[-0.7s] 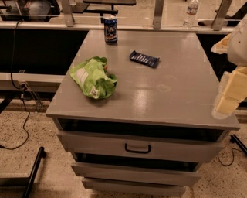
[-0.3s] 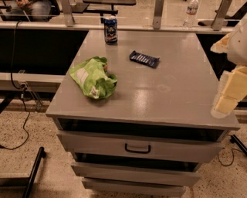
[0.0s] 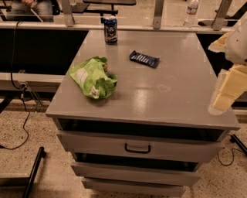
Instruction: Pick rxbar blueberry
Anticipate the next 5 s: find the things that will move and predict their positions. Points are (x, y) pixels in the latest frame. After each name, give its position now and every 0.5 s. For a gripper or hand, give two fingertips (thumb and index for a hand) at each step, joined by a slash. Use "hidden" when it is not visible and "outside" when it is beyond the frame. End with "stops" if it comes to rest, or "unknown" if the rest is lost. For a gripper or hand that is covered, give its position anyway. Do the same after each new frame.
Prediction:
robot gripper: (214, 111)/(210, 48) (200, 91)/(196, 35) (183, 77)/(181, 25) (163, 67)/(165, 21) (145, 63)/(153, 26) (139, 64)/(149, 31) (135, 68)/(146, 38) (135, 71)/(146, 43) (134, 72)/(144, 48) (133, 70)/(140, 55) (135, 65)/(137, 58)
human hand: (32, 2)/(30, 5) (37, 3)/(35, 6) (37, 4)/(35, 7) (35, 6)/(33, 9) (35, 7)/(32, 10) (34, 7)/(32, 10) (34, 7)/(32, 10) (33, 6)/(31, 9) (34, 4)/(32, 7) (35, 2)/(33, 5) (35, 2)/(33, 5)

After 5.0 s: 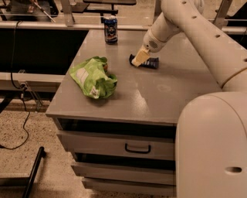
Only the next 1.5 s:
dark blue rxbar snack bar: (144, 62) (142, 59) (136, 53) (138, 50)
robot gripper: (135, 65)/(137, 58) (133, 62)/(135, 55) (127, 56)/(130, 49) (128, 53)/(131, 46)

